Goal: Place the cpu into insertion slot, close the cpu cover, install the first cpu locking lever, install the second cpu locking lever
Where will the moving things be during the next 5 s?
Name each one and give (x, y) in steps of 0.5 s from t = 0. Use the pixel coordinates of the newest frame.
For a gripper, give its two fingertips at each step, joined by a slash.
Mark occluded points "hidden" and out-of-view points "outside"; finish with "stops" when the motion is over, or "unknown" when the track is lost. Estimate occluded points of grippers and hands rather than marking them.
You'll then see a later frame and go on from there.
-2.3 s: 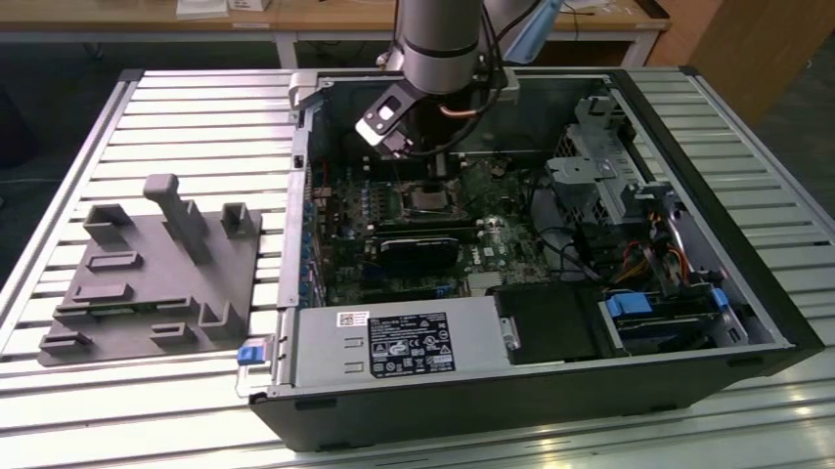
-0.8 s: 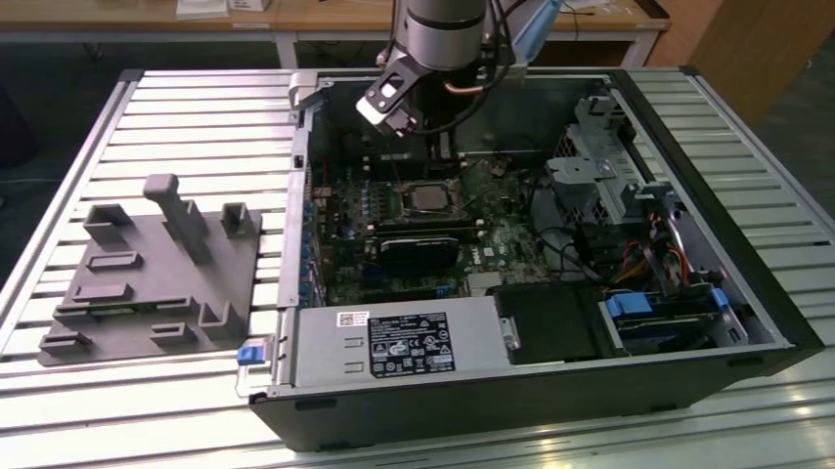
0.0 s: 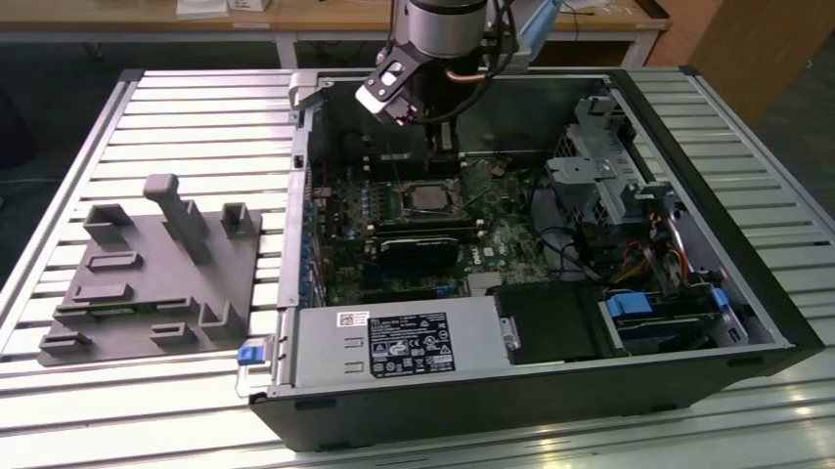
gripper: (436, 177)/(436, 177) (436, 176)/(436, 176) (436, 176)/(436, 176) (436, 175)/(436, 175) (436, 174)/(436, 174) (438, 174)/(438, 174) (446, 174)/(446, 173) (458, 173)/(457, 173) (470, 173)/(470, 172) (483, 172)/(483, 172) (495, 171)/(495, 171)

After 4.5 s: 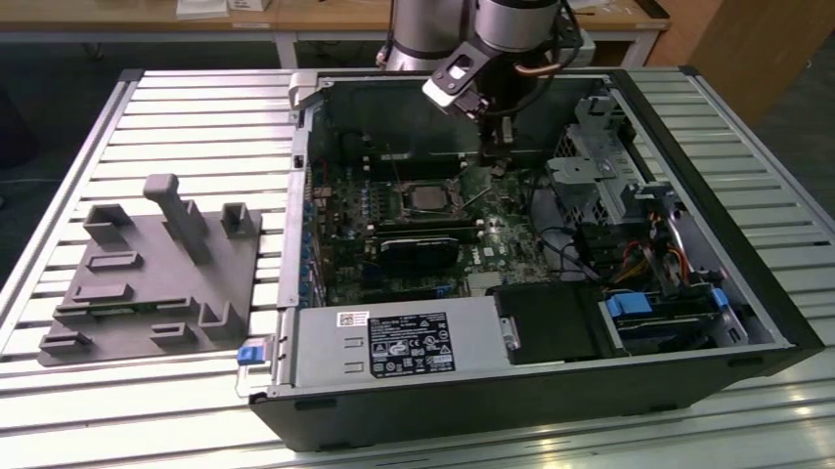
gripper: (483, 172)/(483, 172) (495, 171)/(495, 171) (501, 171)/(501, 171) (501, 171)/(501, 171) (502, 172)/(502, 171) (502, 172)/(502, 172) (502, 174)/(502, 174) (501, 178)/(501, 178) stops

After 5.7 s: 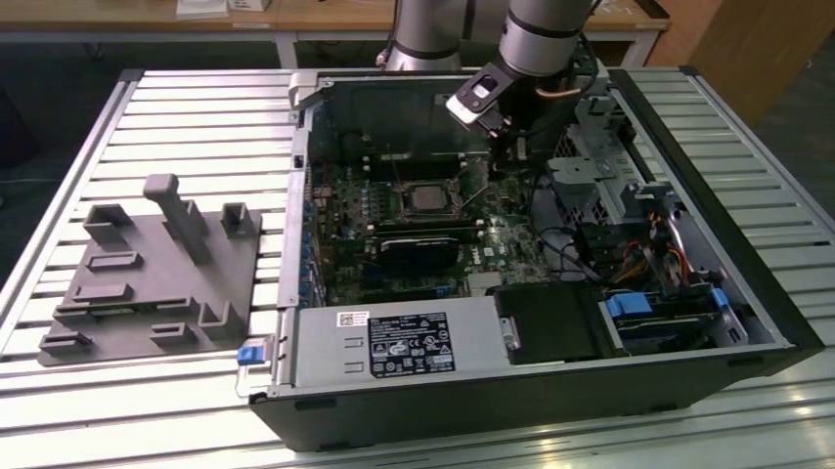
metal CPU socket cover: (474, 180) (471, 179) (469, 178) (465, 178) (454, 184) (443, 190) (431, 196) stops
gripper: (491, 184)/(490, 184) (488, 185)/(488, 184) (487, 185)/(486, 184) (481, 185)/(481, 185) (471, 185)/(471, 185) (460, 186)/(460, 186) (451, 187)/(451, 186) (447, 188)/(447, 188) (441, 190)/(441, 190) (436, 192)/(436, 191) (434, 193)/(434, 193)

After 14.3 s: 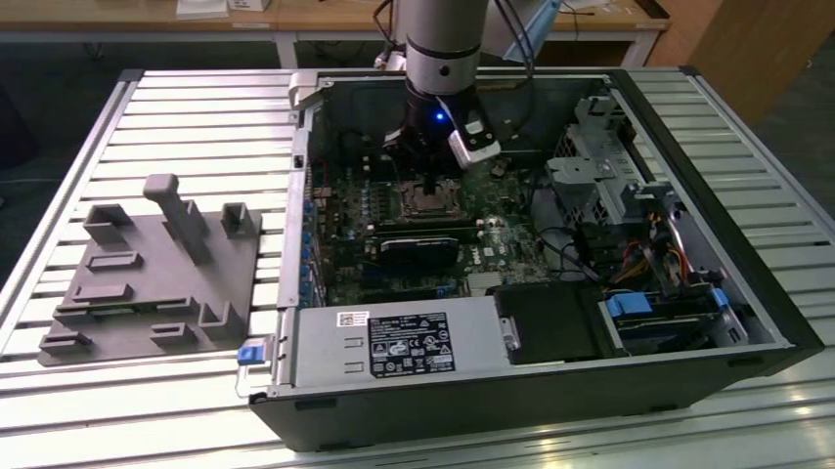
gripper: (429, 196)/(429, 196) (429, 194)/(429, 194) (430, 188)/(429, 188) (430, 184)/(430, 184) (430, 183)/(430, 183) (430, 183)/(430, 183) (430, 183)/(430, 183) (425, 183)/(424, 183) (414, 184)/(414, 184) (404, 184)/(403, 184) (395, 185)/(395, 185)

